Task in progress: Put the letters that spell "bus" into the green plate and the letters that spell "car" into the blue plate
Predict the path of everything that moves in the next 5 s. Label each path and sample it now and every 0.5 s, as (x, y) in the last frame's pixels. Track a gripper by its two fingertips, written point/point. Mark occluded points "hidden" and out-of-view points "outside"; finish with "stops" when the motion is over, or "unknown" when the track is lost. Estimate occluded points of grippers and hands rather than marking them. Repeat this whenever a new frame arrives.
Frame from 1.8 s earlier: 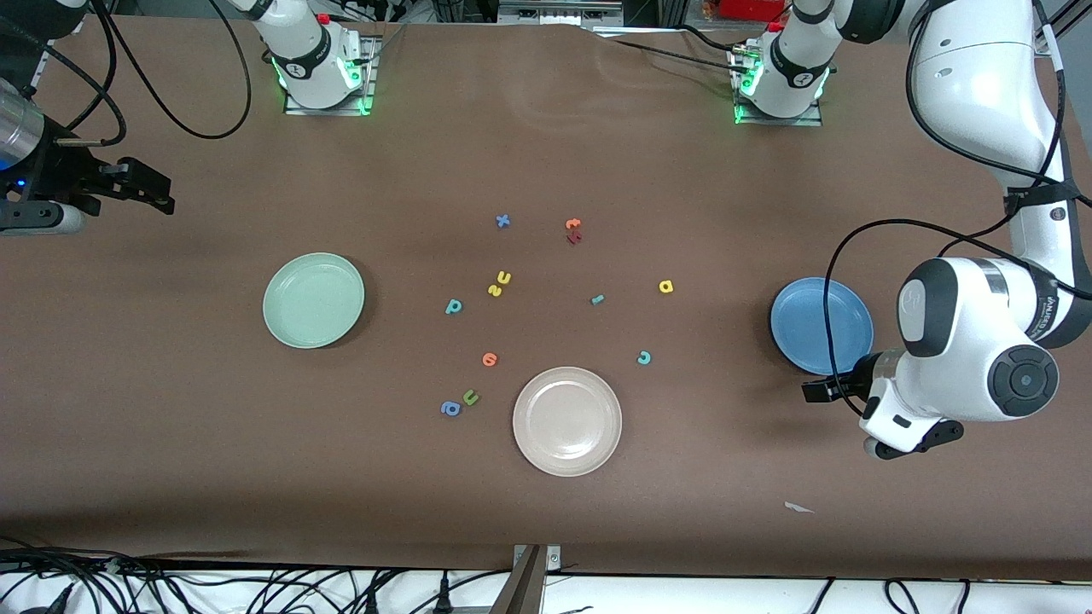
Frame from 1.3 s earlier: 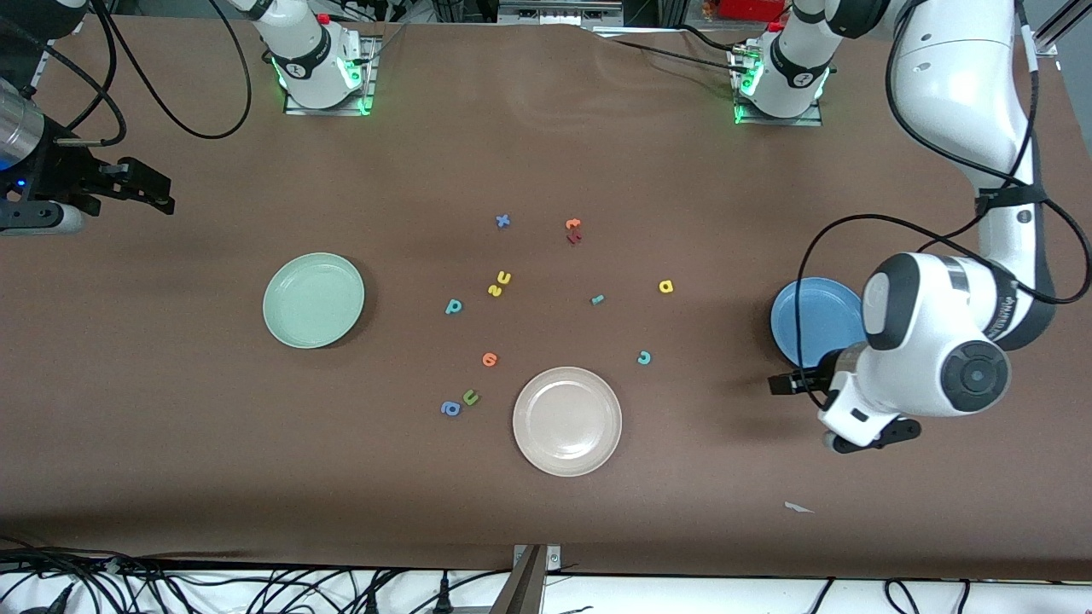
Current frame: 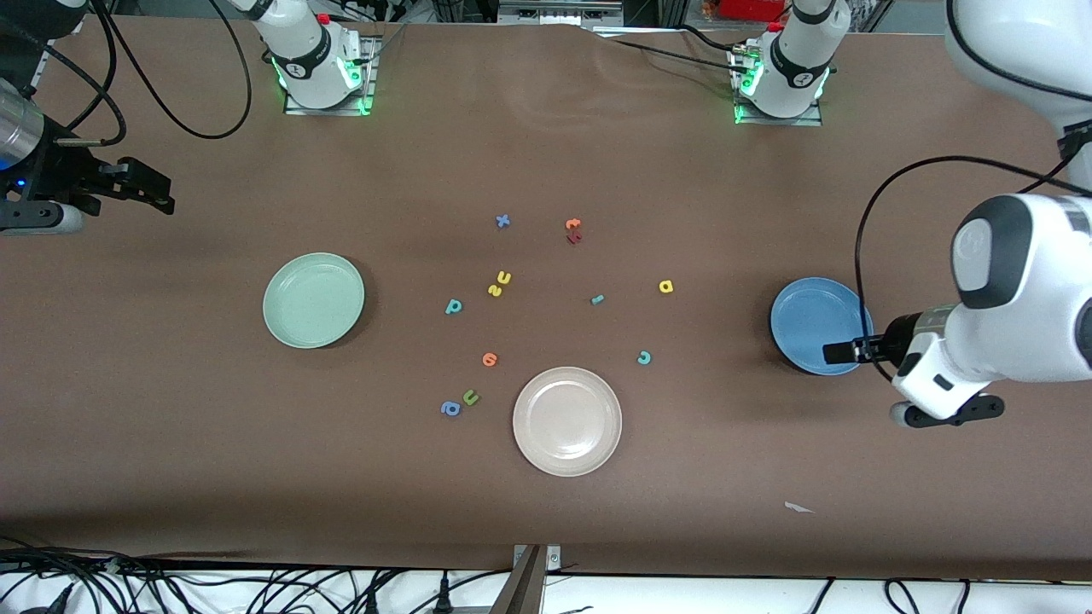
robot's left gripper: (827, 352)/(881, 345) (863, 317)/(923, 311) (898, 281)/(960, 282) (902, 242)/(969, 247) (900, 229)/(968, 234) (910, 231)/(980, 234) (908, 232)/(978, 233) (907, 232)/(977, 233) (905, 232)/(975, 234) (883, 247)/(950, 249) (759, 318)/(813, 317)
robot's right gripper: (102, 210)/(169, 208) (102, 210)/(169, 208) (102, 210)/(169, 208) (102, 210)/(169, 208) (102, 210)/(169, 208) (102, 210)/(169, 208) (102, 210)/(169, 208) (122, 212)/(188, 210) (266, 249)/(323, 246) (361, 276)/(410, 287) (419, 285)/(457, 301)

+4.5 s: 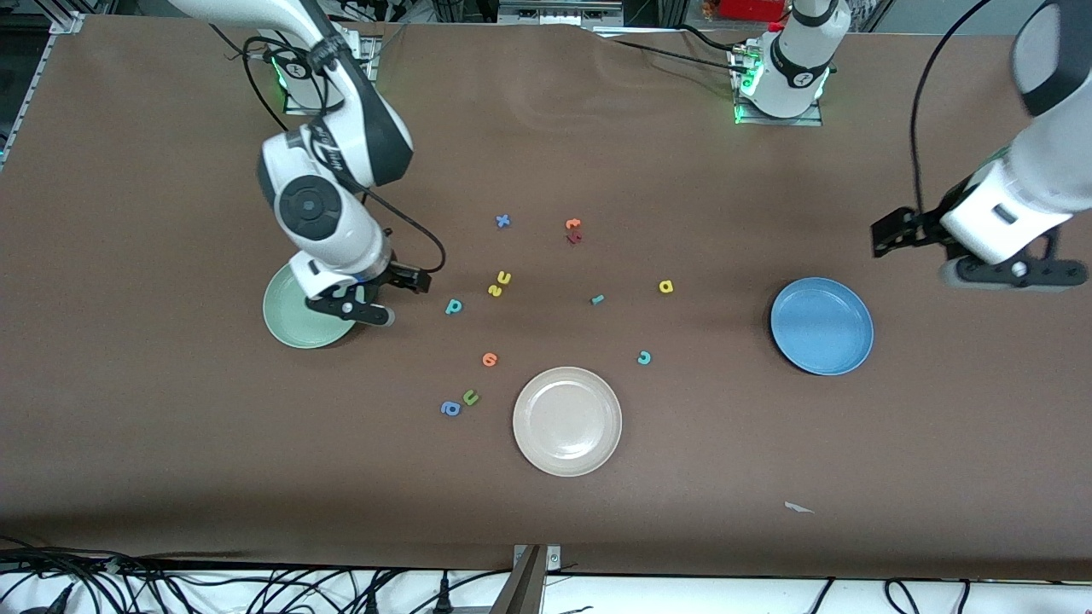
teal letter b: (454, 307) (454, 307) hidden hidden hidden hidden hidden (321, 307) stops
robot's left gripper: (876, 251)/(942, 253) (751, 321)/(804, 319) (678, 314)/(724, 308) (649, 306)/(692, 298) (642, 298)/(683, 291) (646, 290)/(676, 286) (651, 289)/(672, 286) (655, 289)/(670, 287) (656, 289)/(669, 287) (691, 303)/(704, 302) (784, 320)/(798, 321)
robot's right gripper: (366, 277)/(415, 288) (422, 288)/(458, 303) (437, 303)/(459, 312) (444, 306)/(456, 311) (382, 309)/(396, 312) (317, 302)/(340, 305) (357, 287)/(400, 299) (451, 281)/(478, 296) (474, 289)/(497, 303) (484, 288)/(505, 300) (491, 291)/(502, 296)

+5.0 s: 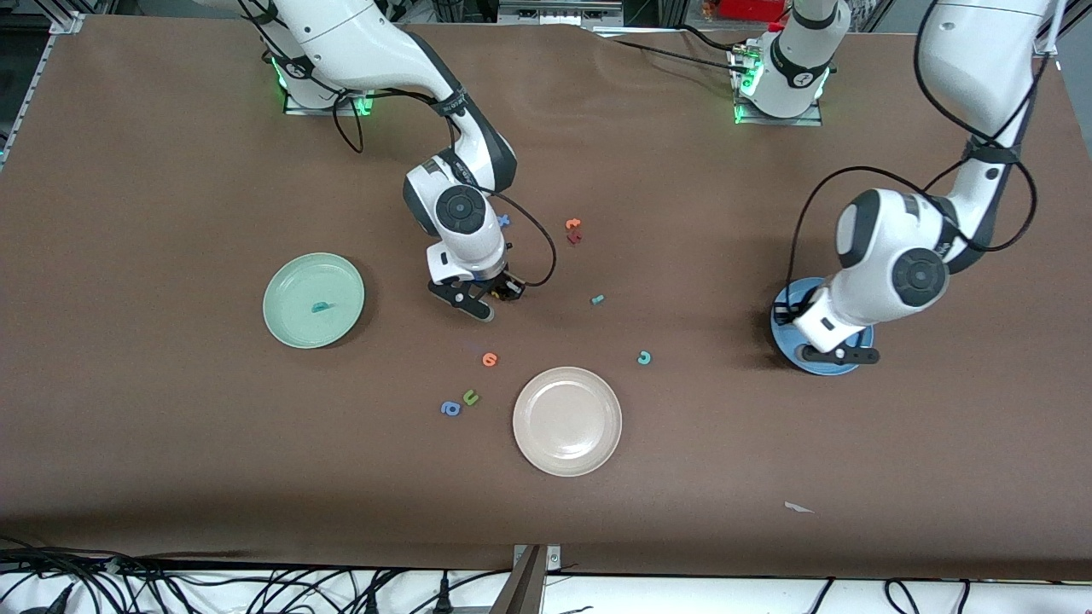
robot's left gripper: (782, 320)/(796, 321) (800, 333)/(833, 336) (691, 344)/(737, 341) (642, 351)/(685, 344) (630, 352)/(669, 343) (638, 353)/(657, 348) (636, 360)/(657, 353) (636, 363)/(656, 355) (641, 362)/(652, 358) (656, 373)/(667, 368) (732, 370)/(744, 367)
robot's right gripper: (491, 291)/(502, 296) (410, 295)/(423, 298) (330, 289)/(344, 291) (330, 285)/(371, 292) (448, 263)/(482, 282) (490, 267)/(512, 279) (493, 270)/(511, 279) (496, 275)/(506, 281) (431, 287)/(443, 291) (318, 288)/(331, 288) (307, 291)/(349, 291)

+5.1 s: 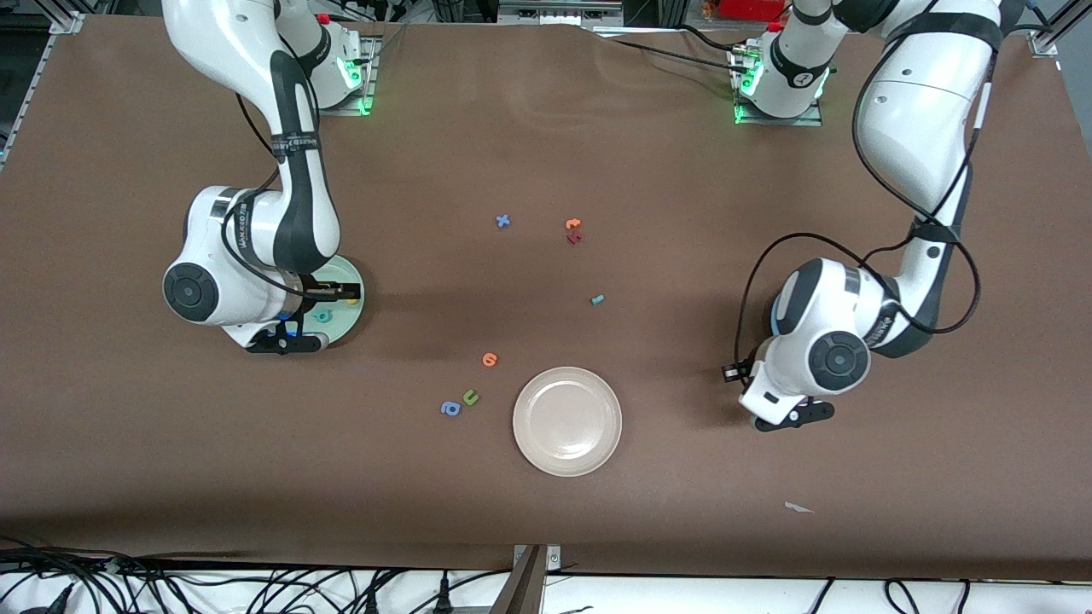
robot's left gripper: (740, 368)/(752, 365) (809, 360)/(821, 360) (791, 350)/(832, 353) (679, 332)/(725, 325) (605, 305)/(646, 292) (586, 297)/(622, 281) (585, 299)/(616, 285) (586, 302)/(610, 290) stops
robot's right gripper: (308, 292)/(353, 291) (274, 308)/(325, 308) (184, 259)/(247, 258) (192, 246)/(257, 243) (129, 227)/(196, 225) (131, 209)/(198, 210) stops

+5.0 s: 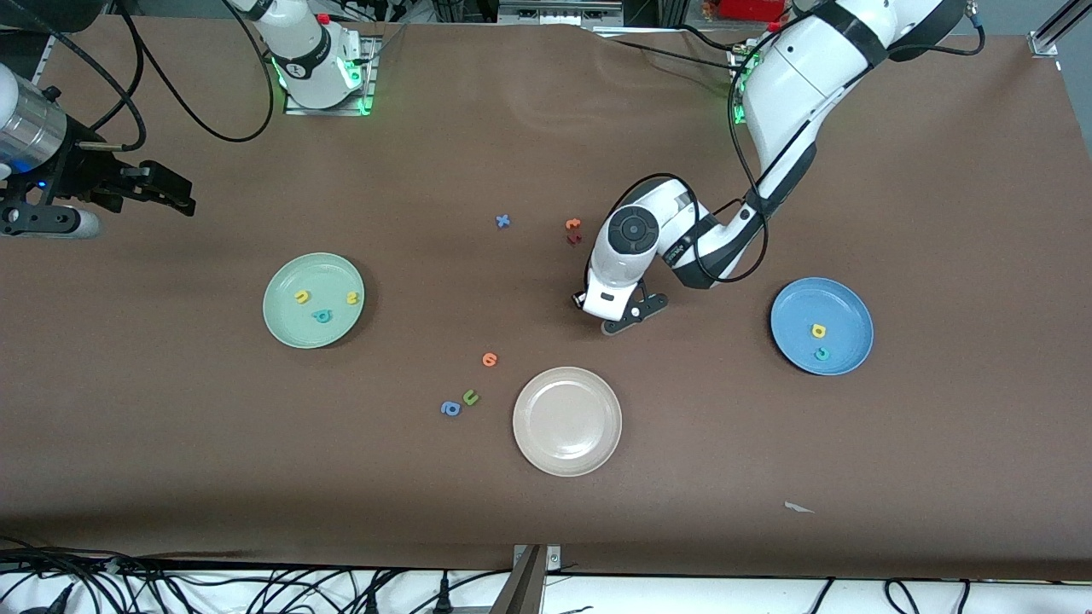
robot's left gripper: (592, 303)/(605, 296) (598, 314)/(610, 308) (661, 346)/(674, 339) (755, 356)/(769, 351) (820, 349)/(836, 346) (821, 347)/(867, 343) (831, 352)/(883, 348) (877, 305)/(933, 304) (923, 232)/(990, 233) (920, 228)/(987, 228) (913, 228)/(980, 229)

